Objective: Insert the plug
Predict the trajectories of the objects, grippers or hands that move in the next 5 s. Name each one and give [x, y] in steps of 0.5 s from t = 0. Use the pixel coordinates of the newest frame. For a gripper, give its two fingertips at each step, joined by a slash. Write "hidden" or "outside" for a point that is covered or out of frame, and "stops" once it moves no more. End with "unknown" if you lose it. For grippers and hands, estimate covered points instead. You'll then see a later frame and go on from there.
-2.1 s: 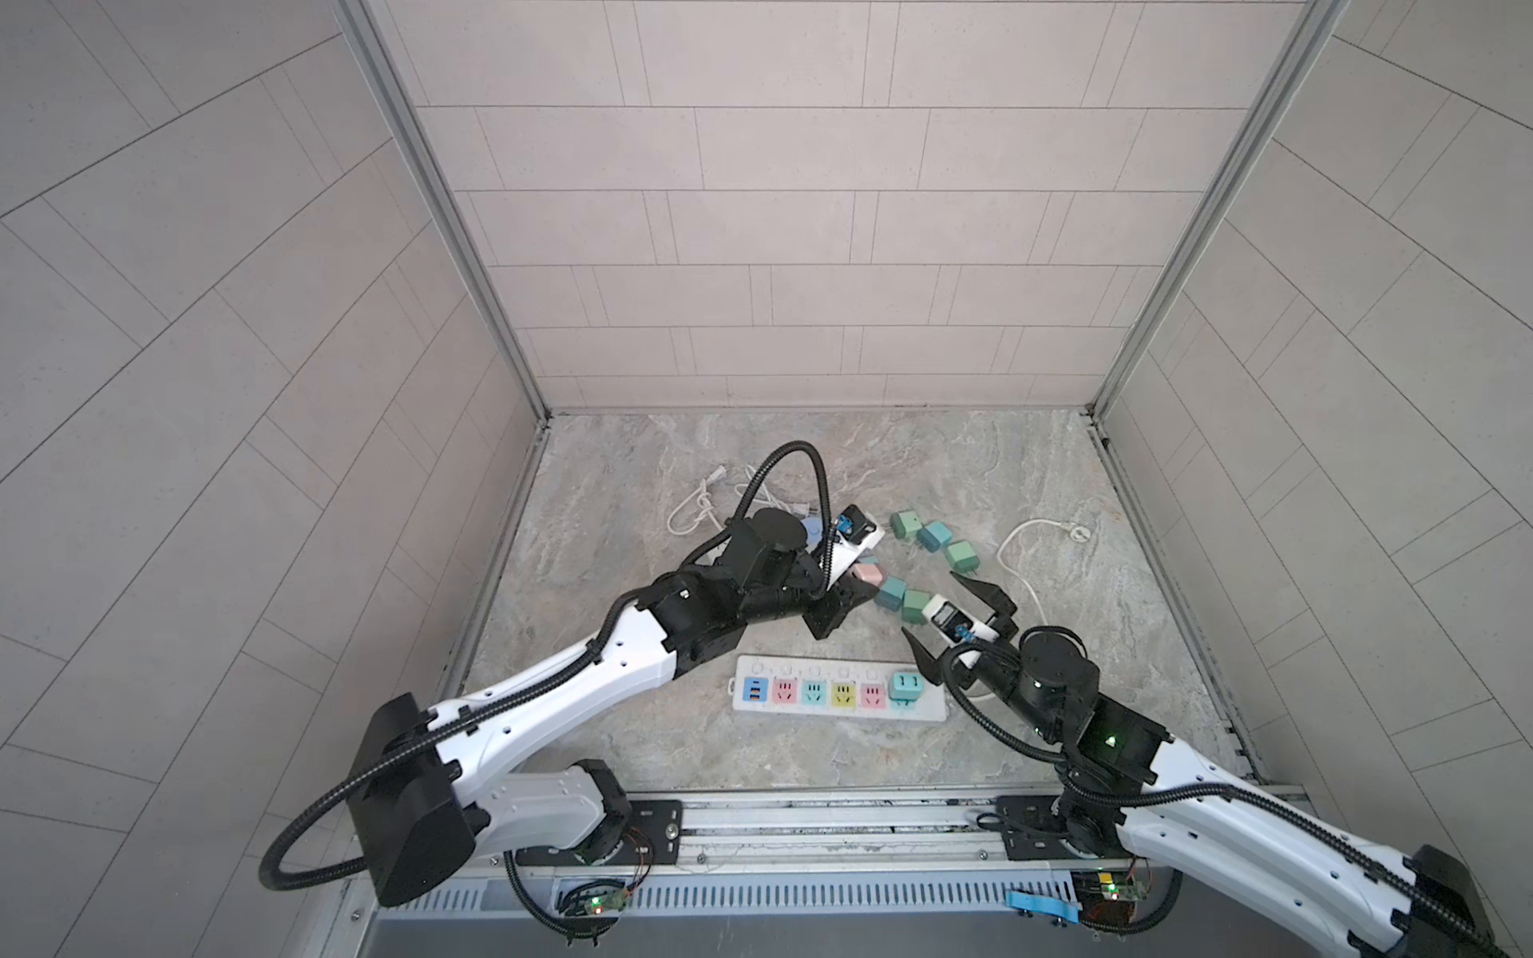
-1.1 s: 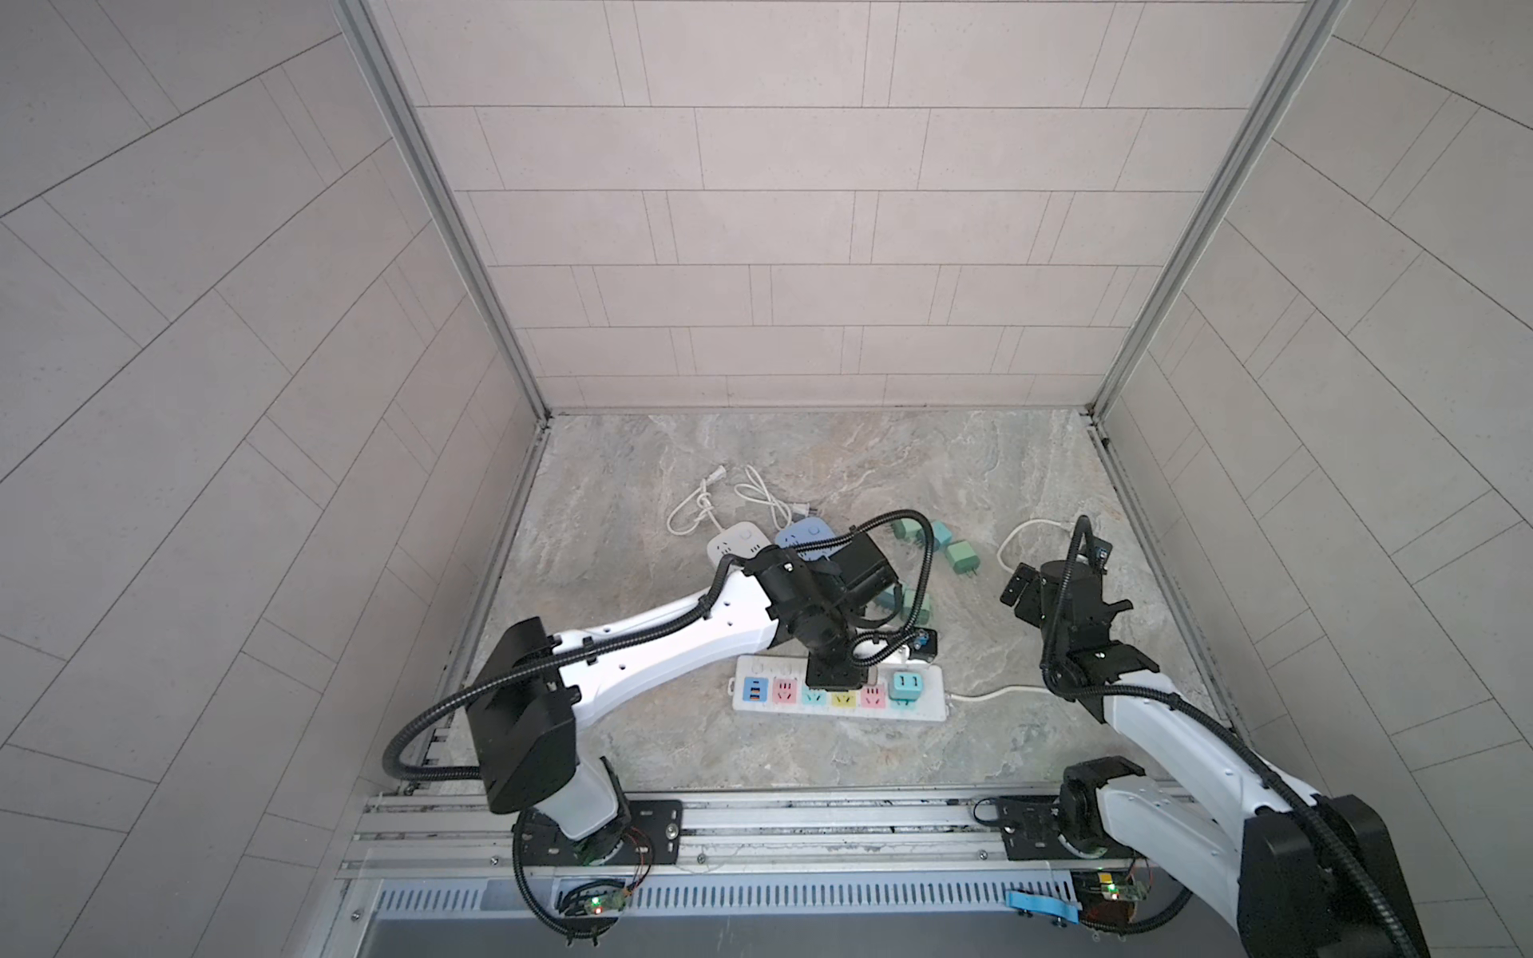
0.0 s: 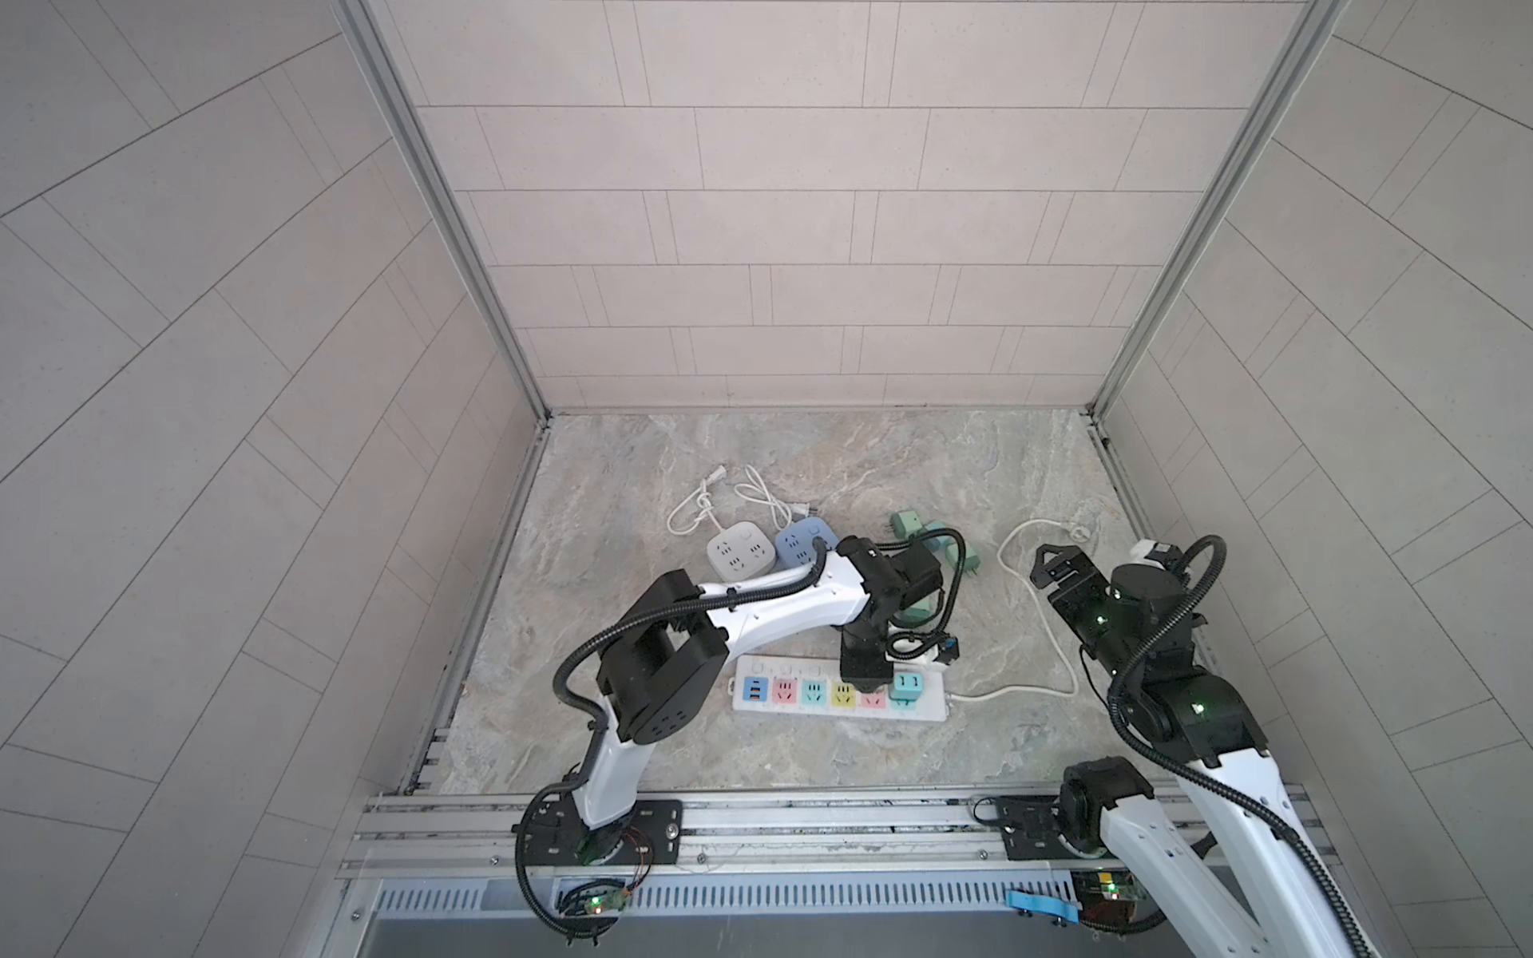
left gripper: [865, 690]/[865, 668] [868, 690]/[868, 669] [875, 695]/[875, 673] [877, 701]/[879, 675] [881, 711]/[883, 672] [834, 666]/[815, 634] [769, 600]/[720, 583] [763, 573]/[705, 561] [760, 565]/[702, 555] [762, 552]/[705, 543] [789, 549]/[731, 538]
right gripper: [1032, 582]/[1044, 544] [1022, 586]/[1034, 548] [1034, 600]/[1057, 566] [1033, 620]/[1062, 586] [1036, 614]/[1065, 583] [1025, 604]/[1055, 571] [1008, 592]/[1039, 555] [916, 607]/[928, 565] [896, 624]/[896, 579] [899, 631]/[903, 585] [901, 626]/[910, 591]

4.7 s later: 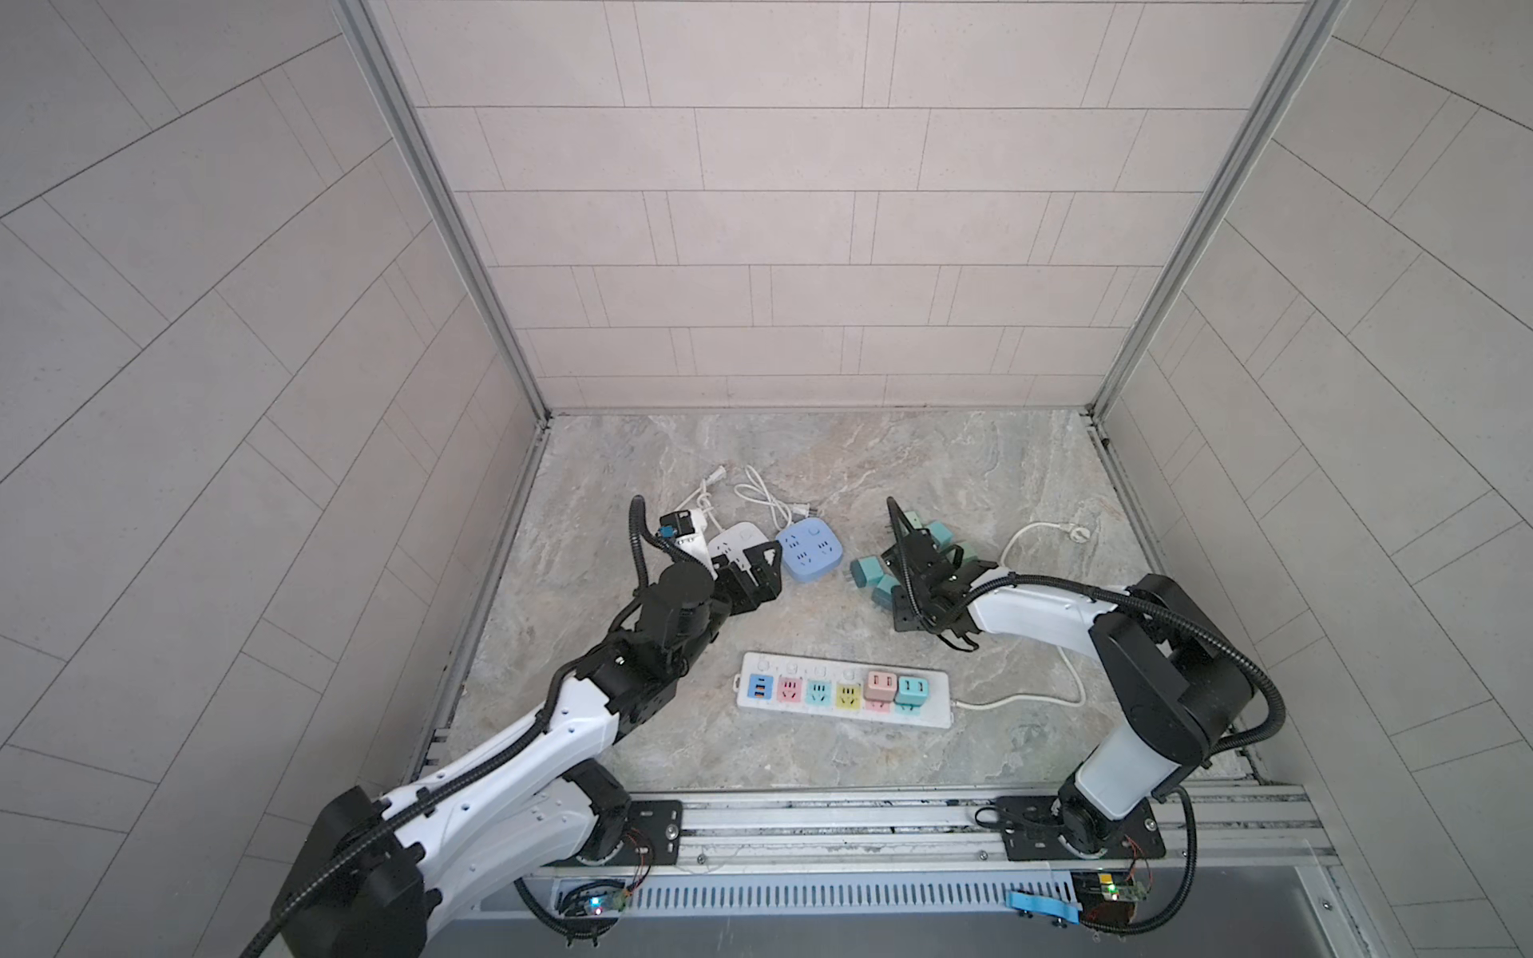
green plug: hidden hidden hidden hidden [891, 601] [886, 630] [886, 645] [879, 647] [870, 642] stops
left gripper: [778, 541]/[721, 532] [798, 556]/[740, 544] [810, 565]/[752, 551] [814, 571]/[756, 557] [835, 592]/[779, 569] [853, 618]/[804, 584] [867, 646]/[824, 602] [875, 644]/[838, 604] [870, 644]/[846, 611] [863, 646]/[850, 619] [866, 643]/[851, 622]
right gripper: [898, 630]/[908, 589] [903, 622]/[912, 592] [910, 624]/[919, 599] [921, 626]/[924, 595] [894, 616]/[912, 589] [867, 641]/[887, 613] [870, 659]/[881, 628] [866, 661]/[872, 626] [859, 656]/[864, 620] [853, 651]/[858, 616] [849, 659]/[858, 604]

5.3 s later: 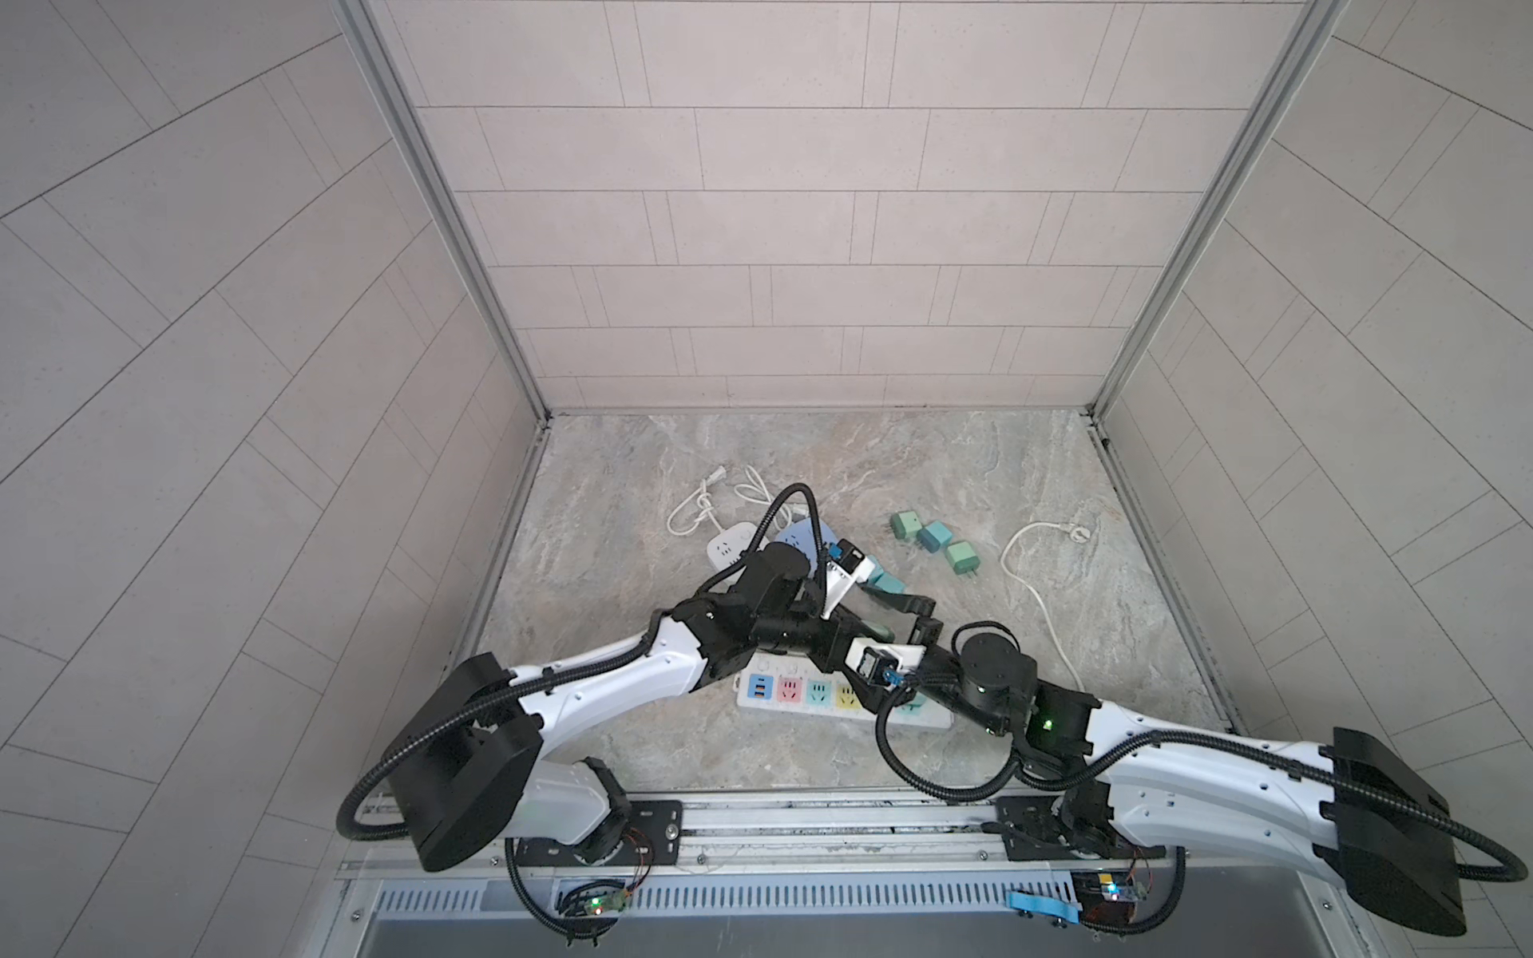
left gripper: [867, 642]/[853, 620] [831, 608]/[805, 589] [797, 658]/[781, 637] [764, 708]/[757, 685] [765, 732]/[764, 708] [786, 733]/[786, 709] [814, 718]/[817, 695] [824, 714]/[826, 690] [835, 711]/[837, 687] stops
right gripper: [843, 671]/[860, 587] [898, 627]/[951, 572] [946, 623]/[984, 572] [994, 619]/[1016, 572] stops

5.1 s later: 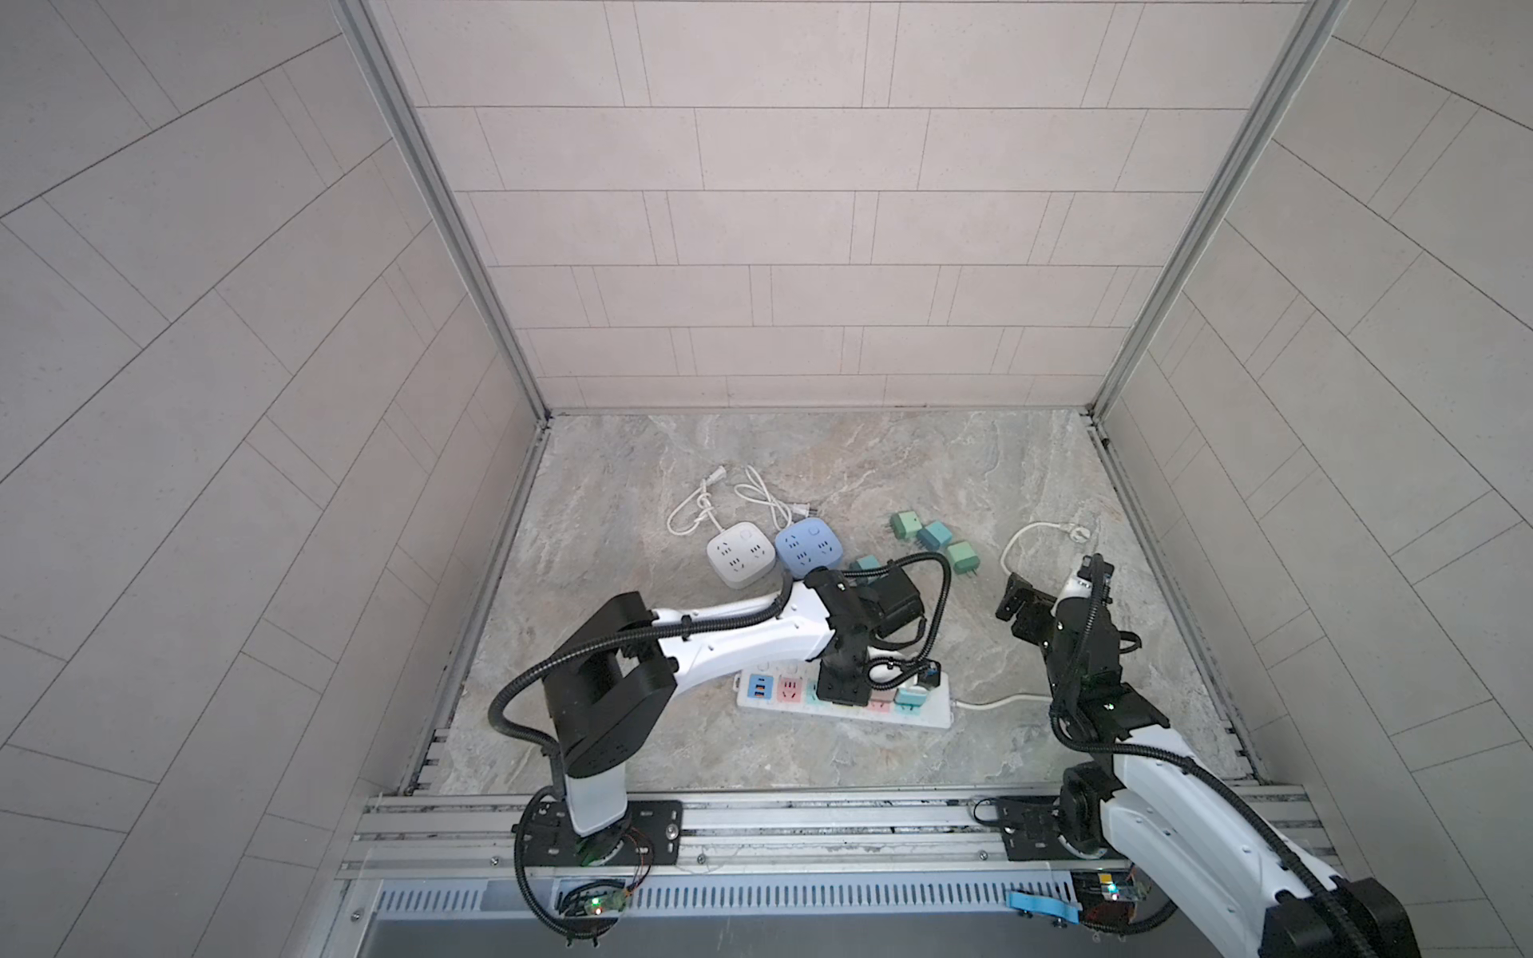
left gripper: [841, 704]/[843, 680] [839, 703]/[842, 679] [841, 700]/[844, 676] [838, 703]/[836, 673] [829, 709]/[819, 668] [817, 612]/[767, 592] [805, 584]/[750, 567] stops
right gripper: [996, 618]/[1013, 572] [996, 618]/[1013, 572] [996, 618]/[1013, 572] [996, 618]/[1013, 572] [996, 618]/[1013, 572] [986, 600]/[1007, 558] [970, 582]/[984, 543] [954, 573]/[964, 534] [938, 566]/[946, 525] [928, 568]/[934, 527] [925, 571]/[930, 533]

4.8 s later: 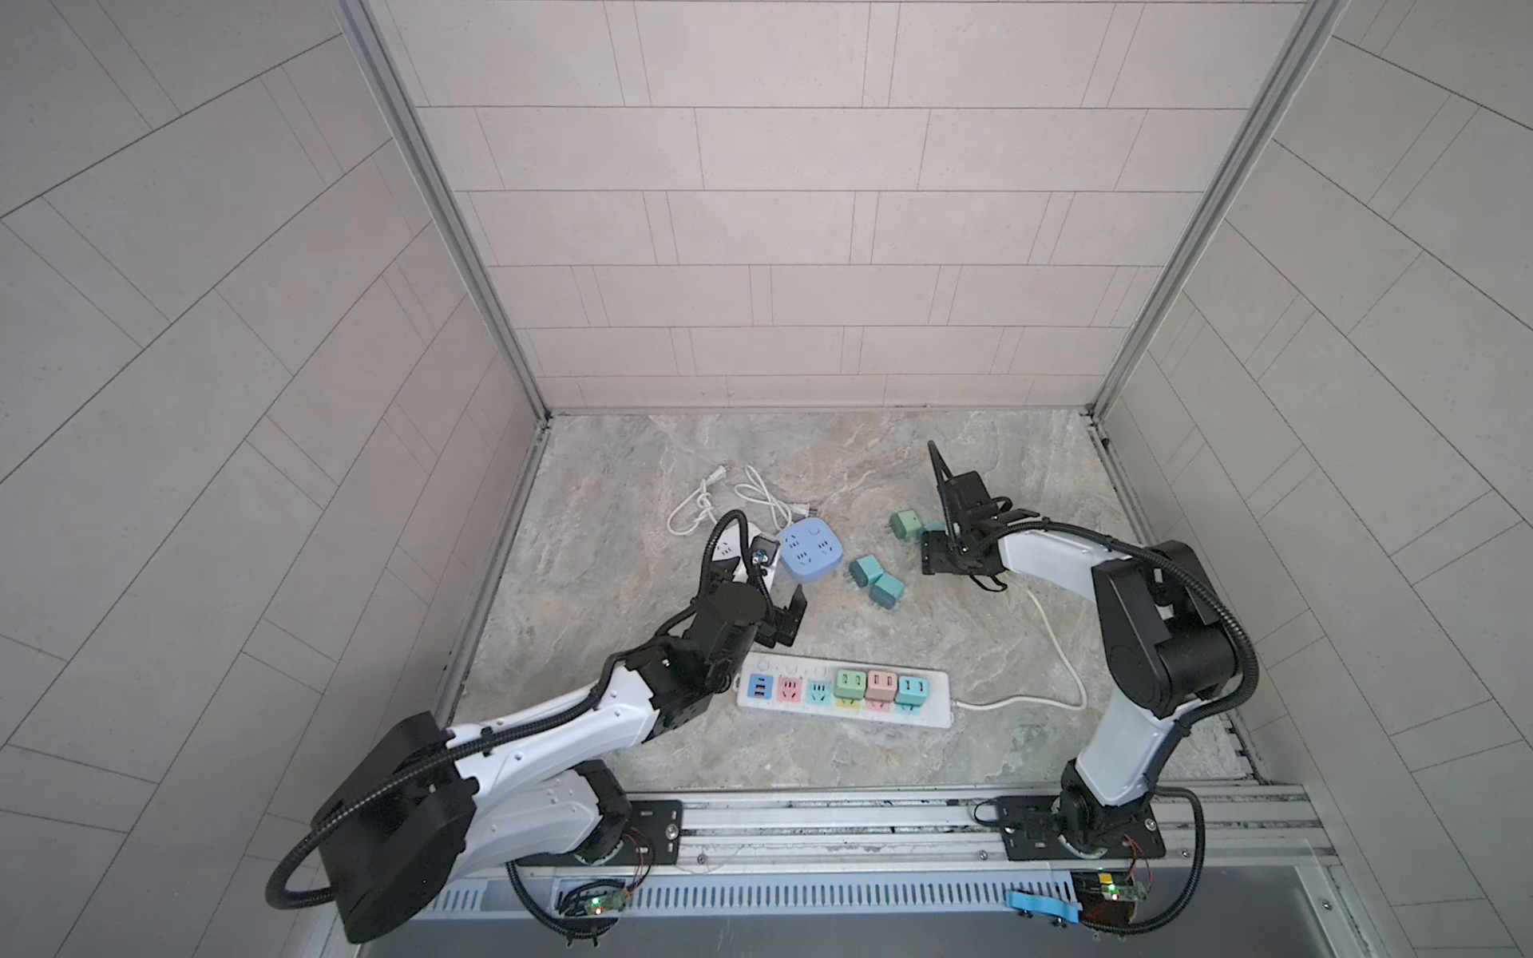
green plug: hidden hidden hidden hidden hidden hidden [903, 632] [888, 641] [873, 646] [869, 641] [864, 636]
left gripper: [805, 587]/[750, 570] [800, 584]/[745, 568] [793, 577]/[738, 563] [790, 575]/[735, 560] [795, 580]/[740, 565] [815, 598]/[763, 575] [835, 617]/[786, 585] [855, 635]/[811, 599] [865, 642]/[837, 604] [869, 642]/[842, 608] [872, 642]/[847, 612]
right gripper: [925, 572]/[929, 532] [925, 570]/[932, 534] [925, 565]/[932, 541] [925, 587]/[932, 563] [968, 601]/[968, 565] [928, 626]/[938, 592] [894, 648]/[911, 614] [883, 657]/[889, 620] [869, 662]/[871, 624] [865, 658]/[868, 620] [861, 653]/[865, 616]

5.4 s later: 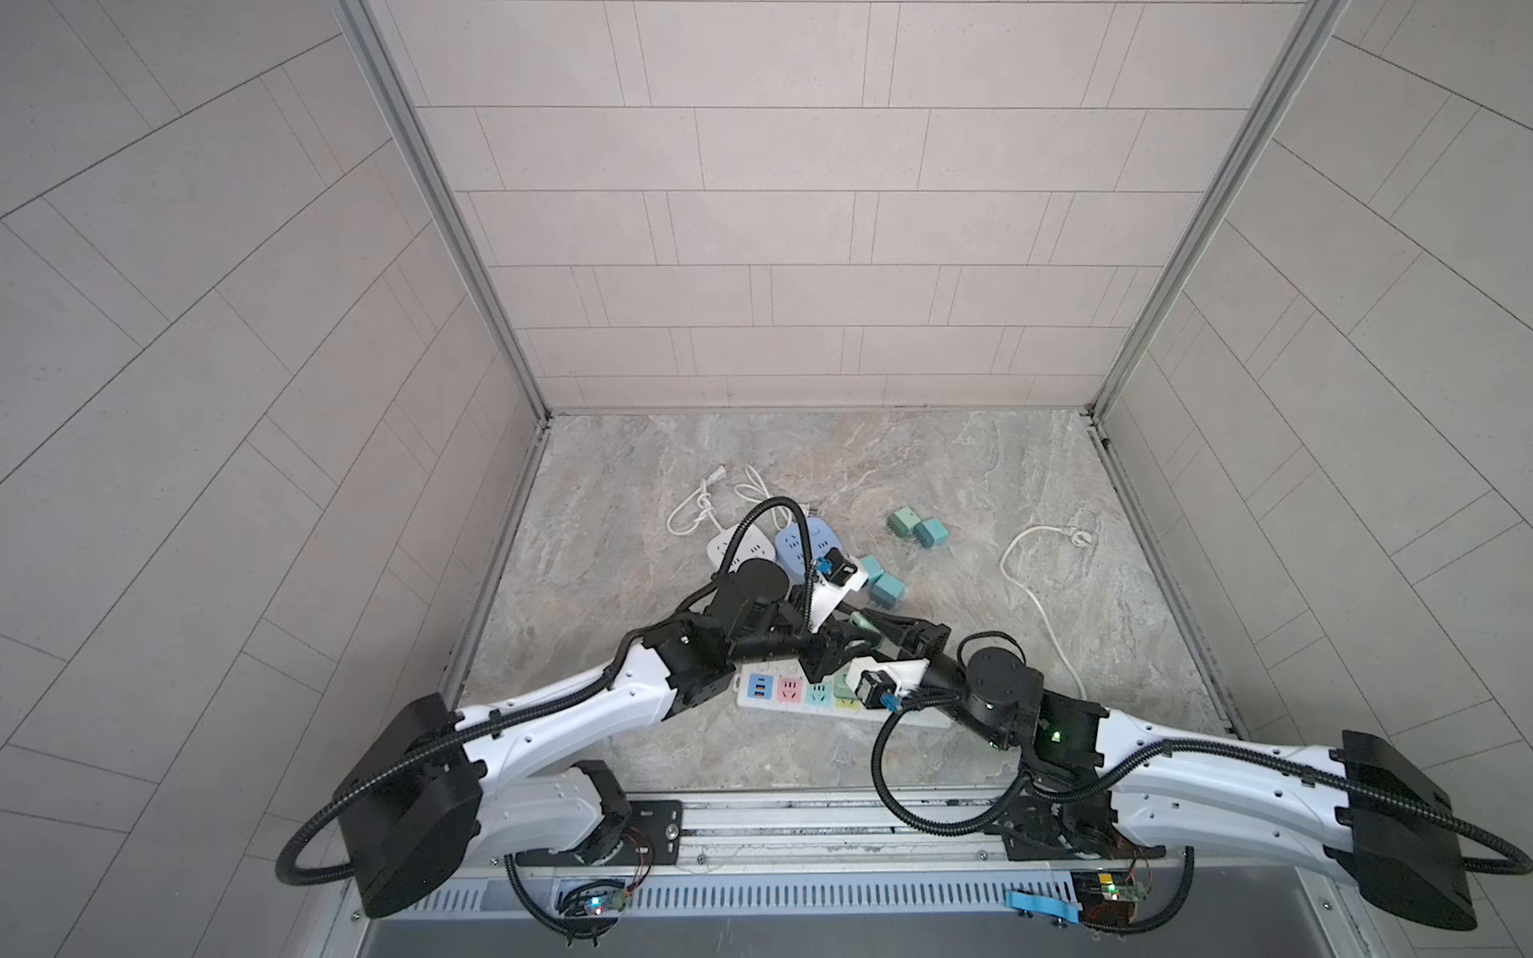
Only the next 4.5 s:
green plug: [860, 632] [860, 630] hidden hidden [817, 596] hidden hidden hidden hidden hidden
left gripper: [874, 642]/[850, 616] [878, 640]/[856, 618] [882, 638]/[860, 618] [873, 631]/[851, 612] [833, 604]/[807, 587] [784, 677]/[773, 655] [774, 711]/[774, 687] [792, 711]/[793, 687] [800, 714]/[802, 690] [802, 707]/[805, 683]
right gripper: [858, 649]/[862, 613] [859, 649]/[864, 611] [859, 652]/[862, 607] [866, 647]/[885, 592] [910, 606]/[965, 556] [953, 613]/[972, 564] [975, 606]/[989, 565] stops

